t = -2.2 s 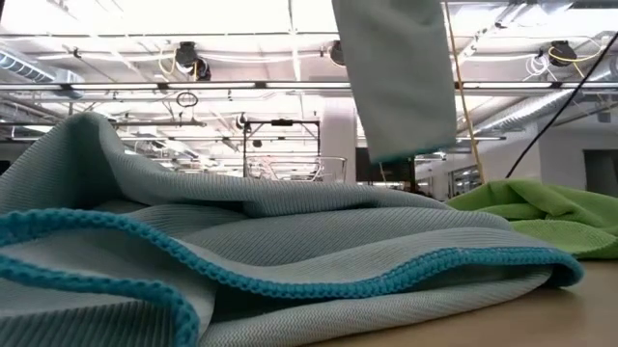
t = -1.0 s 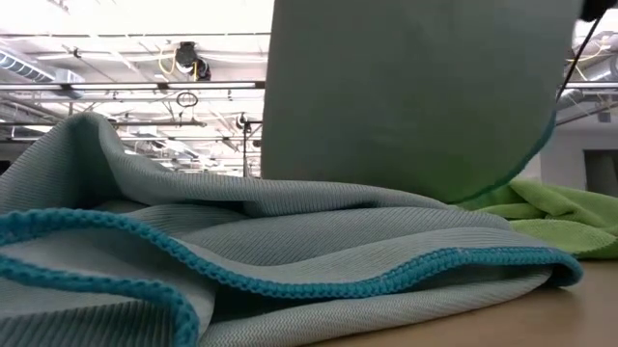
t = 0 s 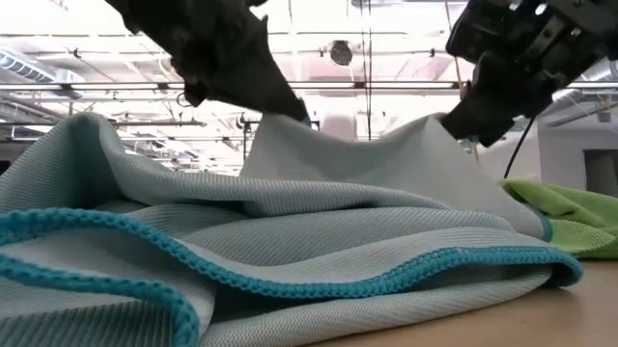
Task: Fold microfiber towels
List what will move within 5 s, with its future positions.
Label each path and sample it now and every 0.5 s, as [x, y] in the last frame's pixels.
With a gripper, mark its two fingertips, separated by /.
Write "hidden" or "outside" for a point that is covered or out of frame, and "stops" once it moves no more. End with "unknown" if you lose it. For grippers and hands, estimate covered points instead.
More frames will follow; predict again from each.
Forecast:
gray towel with teal trim: [391, 181] [395, 194] [397, 202] [398, 206] [398, 207] [397, 208] [396, 209] [394, 211] [386, 209] stops
robot's left gripper: [303, 121]/[303, 120] [302, 163]/[303, 163] [302, 168]/[304, 168] [288, 183]/[302, 185] [275, 148]/[289, 148] [273, 188]/[297, 184] [290, 190]/[298, 188] [273, 193]/[273, 193] [263, 185]/[272, 185] [317, 134]/[332, 126] [328, 80]/[339, 64]
robot's right gripper: [433, 148]/[433, 149] [423, 174]/[423, 174] [418, 181]/[418, 182] [412, 182]/[416, 185] [430, 137]/[426, 148] [412, 139]/[406, 148] [405, 193]/[402, 195] [406, 207]/[404, 208] [410, 215]/[408, 216] [461, 180]/[458, 181] [478, 164]/[475, 166]

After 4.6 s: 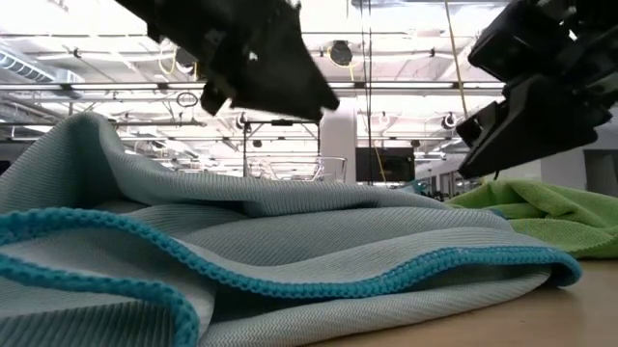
gray towel with teal trim: [386, 209] [386, 209] [386, 209] [386, 209] [386, 209] [386, 209] [386, 209] [386, 209] [386, 209] [380, 207] [364, 197]
robot's left gripper: [324, 116]/[338, 106] [328, 66]/[339, 48] [378, 153]/[399, 162] [348, 205]/[369, 225] [322, 211]/[338, 235] [312, 227]/[317, 237] [318, 208]/[320, 209] [324, 212]/[326, 213] [325, 213]/[326, 214] [313, 218]/[315, 219] [231, 214]/[231, 232]
robot's right gripper: [462, 183]/[459, 184] [481, 159]/[478, 161] [510, 155]/[502, 157] [506, 153]/[483, 160] [509, 198]/[485, 199] [485, 236]/[457, 222] [488, 227]/[456, 208] [487, 235]/[456, 213] [475, 248]/[455, 231] [456, 236]/[454, 235] [432, 209]/[431, 209]

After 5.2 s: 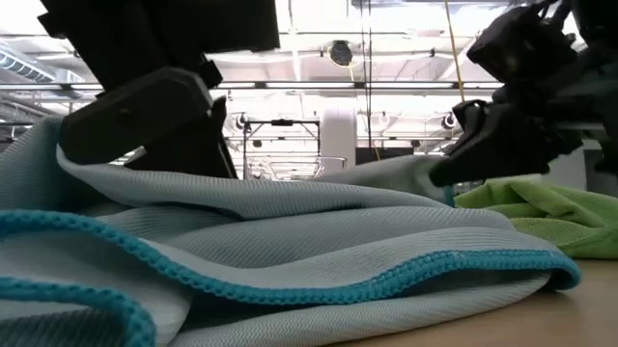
gray towel with teal trim: [357, 193] [353, 192] [353, 193] [354, 193] [355, 192] [344, 182] hidden hidden hidden hidden hidden
crumpled gray towel with teal trim: [240, 254] [239, 256] [239, 259] [242, 260] [258, 263] [281, 267] [290, 268] stops
robot's left gripper: [238, 194]/[239, 214] [241, 206]/[242, 218] [236, 195]/[234, 209] [244, 206]/[246, 228] [230, 227]/[229, 228] [242, 172]/[242, 173] [252, 184]/[252, 187] [250, 202]/[251, 206] [250, 201]/[251, 206] [260, 169]/[265, 184] [289, 206]/[293, 214]
robot's right gripper: [426, 189]/[425, 189] [417, 185]/[416, 185] [419, 188]/[418, 187] [419, 188]/[419, 188] [465, 197]/[464, 197] [442, 190]/[441, 190] [411, 211]/[411, 211] [405, 208]/[405, 208] [398, 201]/[399, 198] [405, 163]/[405, 164] [389, 176]/[388, 177]

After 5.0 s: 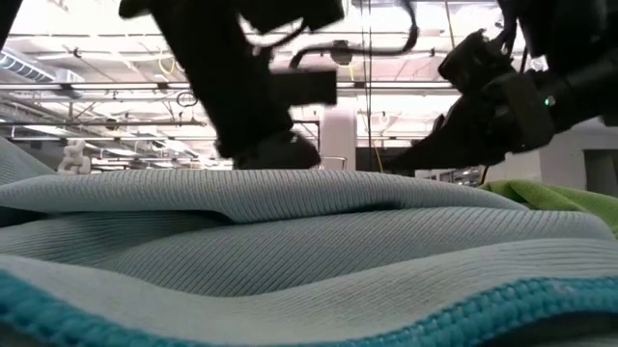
robot's left gripper: [289, 206]/[293, 214] [293, 189]/[297, 192] [311, 163]/[318, 173] [259, 191]/[259, 212] [253, 216]/[252, 243] [257, 236]/[256, 255] [258, 237]/[258, 238] [275, 179]/[275, 180] [286, 173]/[286, 174] [288, 170]/[289, 171] [293, 168]/[293, 169]
robot's right gripper: [389, 176]/[388, 177] [387, 218]/[388, 218] [405, 158]/[404, 160] [433, 198]/[423, 196] [416, 204]/[406, 201] [419, 202]/[408, 199] [412, 195]/[406, 195] [354, 165]/[353, 162] [317, 201]/[326, 181] [319, 173]/[330, 154] [308, 195]/[321, 178]

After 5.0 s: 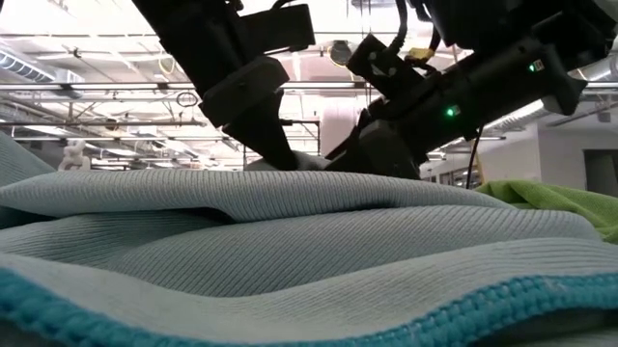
gray towel with teal trim: [323, 189] [326, 187] [365, 138] [381, 46] [419, 34] [442, 24] [441, 30] [437, 48] [438, 49] [431, 66] [423, 77]
robot's left gripper: [293, 168]/[293, 169] [293, 167]/[295, 169] [280, 133]/[285, 141] [256, 27]/[262, 17] [274, 13]/[290, 5] outside outside/[443, 6] outside/[430, 22] [388, 6]/[417, 44] outside/[416, 1] [430, 47]/[432, 48]
robot's right gripper: [308, 195]/[321, 178] [323, 197]/[324, 197] [335, 118]/[335, 118] [361, 13]/[361, 13] outside outside outside [415, 17]/[415, 19] [414, 9]/[415, 11] [405, 27]/[406, 28] [392, 47]/[392, 49]

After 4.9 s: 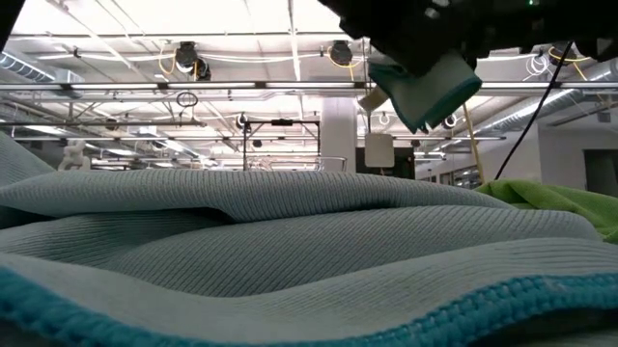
gray towel with teal trim: [425, 79] [415, 70] [412, 53] [418, 49] [423, 45] [414, 50] [395, 62] [381, 71] [383, 70] [389, 65] [397, 59]
robot's left gripper: [427, 46]/[429, 47] [455, 28]/[465, 35] outside outside [403, 37]/[420, 16] [388, 46]/[392, 44] [365, 69]/[369, 67] [369, 66]/[373, 64] [372, 62]/[375, 59] [358, 76]/[369, 69] [351, 71]/[357, 69]
robot's right gripper: [392, 44]/[393, 46] [391, 35]/[391, 36] [393, 10]/[393, 10] outside outside [411, 24]/[408, 32] [425, 17]/[418, 58] [396, 16]/[388, 46] [381, 68]/[379, 77] [382, 71]/[381, 74] [399, 66]/[398, 67]

